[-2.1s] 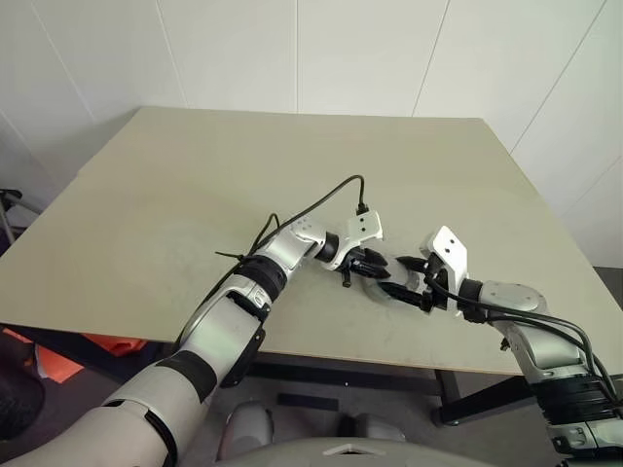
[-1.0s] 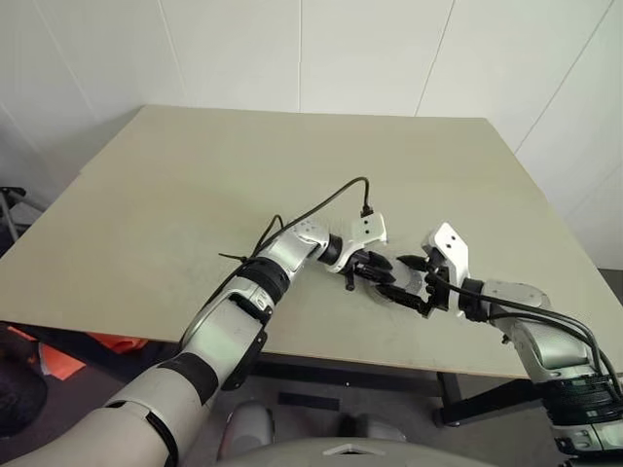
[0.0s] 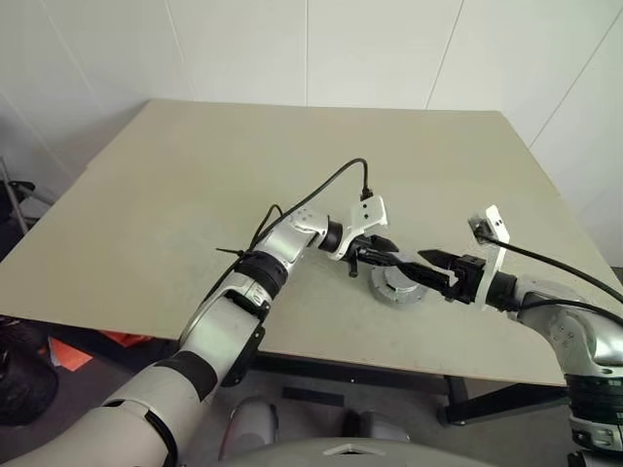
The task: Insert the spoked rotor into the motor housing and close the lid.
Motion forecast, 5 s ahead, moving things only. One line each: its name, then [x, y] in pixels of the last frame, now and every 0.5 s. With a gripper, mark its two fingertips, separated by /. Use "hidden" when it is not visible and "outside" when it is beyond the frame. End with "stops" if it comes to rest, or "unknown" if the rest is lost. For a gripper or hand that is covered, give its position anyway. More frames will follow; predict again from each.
round silver motor housing with lid: [398, 279] [399, 281] [402, 282] [404, 283] [406, 284] [407, 284] [403, 281] [394, 274] [397, 269] [393, 262] [391, 261]
left gripper: [402, 262]/[399, 250] [401, 273]/[397, 260] [399, 282]/[395, 269] [403, 275]/[399, 263] [403, 280]/[400, 269] [401, 280]/[398, 269] [400, 279]/[397, 269] [398, 280]/[395, 270] stops
right gripper: [395, 264]/[418, 252] [424, 234]/[431, 241] [432, 230]/[440, 241] [426, 239]/[433, 250] [430, 263]/[438, 278] [439, 289]/[448, 310] [402, 285]/[413, 305] [392, 272]/[404, 296] [399, 263]/[407, 286] [411, 262]/[412, 275] [411, 255]/[412, 270]

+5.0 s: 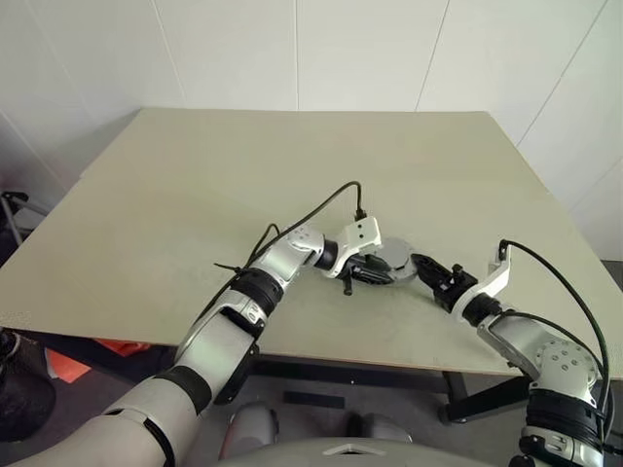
round silver motor housing with lid: [391, 261] [383, 256] [374, 252] [364, 248] [341, 234] [323, 218] [318, 202] [318, 198] [315, 193] [313, 197] [315, 198]
left gripper: [394, 280]/[391, 270] [388, 225]/[383, 216] [347, 182]/[340, 182] [329, 191]/[323, 192] [287, 189]/[281, 194] [261, 202]/[256, 210] [273, 204]/[269, 213] [287, 197]/[282, 215] [308, 192]/[304, 210] [322, 181]/[316, 201] [327, 179]/[321, 198]
right gripper: [411, 255]/[412, 270] [403, 247]/[404, 261] [396, 240]/[397, 255] [386, 236]/[387, 251] [362, 221]/[363, 238] [345, 204]/[346, 222] [341, 190]/[341, 207] [341, 186]/[341, 204] [336, 180]/[336, 198] [334, 183]/[334, 202] [336, 185]/[336, 203]

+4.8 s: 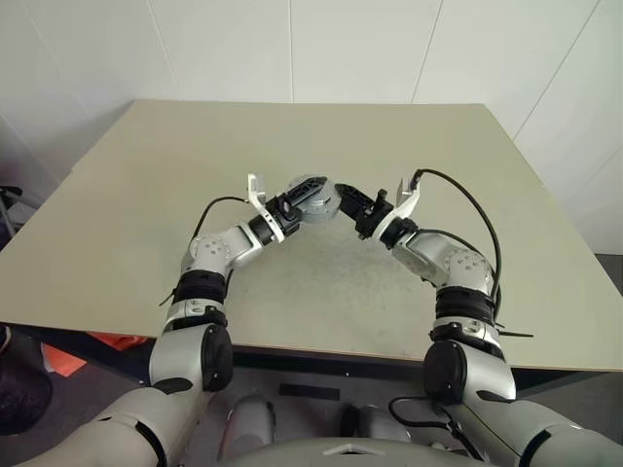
round silver motor housing with lid: [314, 198] [316, 198] [318, 197] [319, 198] [321, 200] [307, 199] [272, 193] [237, 187] [228, 203] [221, 209] [214, 211]
left gripper: [327, 178]/[320, 198] [327, 180]/[321, 198] [328, 182]/[322, 198] [329, 184]/[323, 200] [330, 188]/[324, 203] [316, 188]/[311, 202] [282, 182]/[277, 198] [247, 177]/[243, 193] [242, 196]/[235, 206] [238, 208]/[224, 210] [196, 194]/[174, 193]
right gripper: [335, 185]/[335, 203] [336, 184]/[337, 203] [338, 183]/[339, 202] [337, 184]/[338, 203] [331, 186]/[334, 207] [331, 187]/[334, 210] [335, 189]/[337, 210] [339, 191]/[341, 209] [337, 195]/[341, 213] [336, 199]/[341, 216] [334, 202]/[339, 219]

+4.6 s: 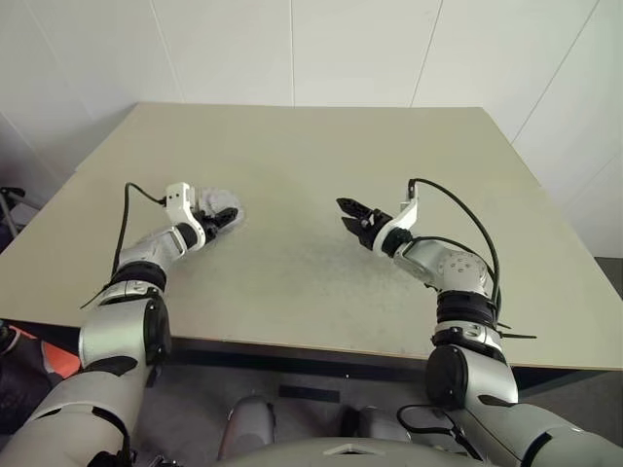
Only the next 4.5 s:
round silver motor housing with lid: [220, 210] [212, 211] [204, 212] [206, 211] [209, 209] [211, 209] [213, 208] stops
left gripper: [237, 210]/[221, 210] [186, 189]/[162, 188] [135, 169]/[103, 167] [211, 188]/[189, 176] [308, 208]/[296, 186] [322, 205]/[311, 183] [313, 210]/[302, 190] [319, 208]/[308, 188] [310, 211]/[297, 191] [306, 209]/[292, 189]
right gripper: [336, 199]/[341, 217] [333, 202]/[339, 220] [331, 205]/[336, 222] [344, 208]/[354, 211] [356, 211]/[371, 202] [355, 211]/[368, 200] [356, 206]/[369, 196] [356, 206]/[369, 196] [353, 205]/[364, 195] [353, 207]/[363, 196]

